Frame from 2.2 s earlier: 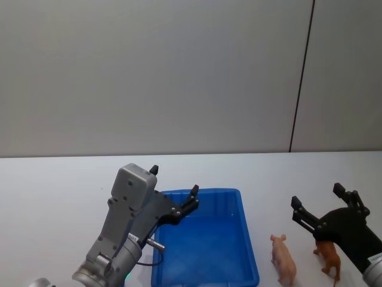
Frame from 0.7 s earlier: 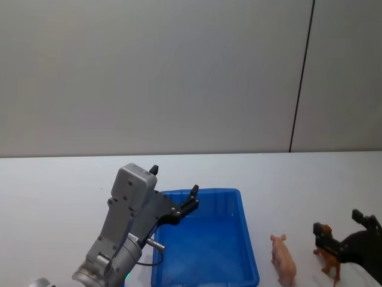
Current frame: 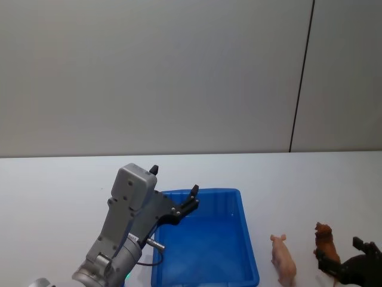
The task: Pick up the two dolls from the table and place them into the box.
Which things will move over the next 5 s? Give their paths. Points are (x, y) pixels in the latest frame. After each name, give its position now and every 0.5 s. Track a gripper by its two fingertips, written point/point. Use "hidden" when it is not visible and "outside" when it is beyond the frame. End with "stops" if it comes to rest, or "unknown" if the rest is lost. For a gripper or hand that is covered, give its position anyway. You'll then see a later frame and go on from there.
brown toy lion: (328, 251) (328, 250) (327, 243) (311, 214) (274, 189) (227, 208) (180, 253) stops
right gripper: (318, 251)/(355, 239) (320, 255)/(346, 247) (322, 252)/(339, 246) (309, 224)/(324, 218) (274, 202)/(288, 194) (240, 199)/(258, 187) (216, 202)/(243, 186) (243, 208)/(275, 192) (265, 229)/(299, 215) (273, 251)/(304, 240) (273, 264)/(298, 256)

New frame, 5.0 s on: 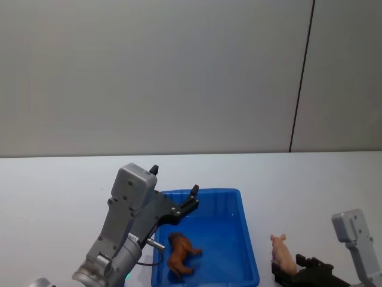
pink toy pig: (284, 261) (285, 252) (262, 228) (239, 203) (216, 231) (208, 224) stops
left gripper: (156, 166)/(197, 186) (156, 166)/(197, 186) (156, 166)/(197, 186) (156, 166)/(197, 186) (156, 166)/(197, 186) (156, 166)/(197, 186) (156, 166)/(197, 186) (138, 182)/(179, 199) (117, 202)/(159, 216) (99, 233)/(141, 246) (93, 254)/(136, 266)
right gripper: (273, 265)/(298, 257) (278, 260)/(299, 257) (255, 236)/(274, 229) (232, 213)/(248, 202) (215, 207)/(237, 192) (217, 215)/(247, 193) (251, 213)/(282, 195) (262, 214)/(294, 196) (272, 215)/(304, 197) stops

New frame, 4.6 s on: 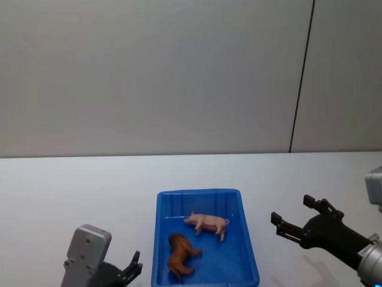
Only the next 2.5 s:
blue toy figure: hidden (113, 279) (113, 279) (112, 276) (116, 252) (125, 225)
left gripper: (96, 239)/(138, 252) (92, 258)/(135, 269) (93, 267)/(131, 275) (96, 269)/(127, 275) (105, 245)/(131, 251) (115, 218)/(140, 224)

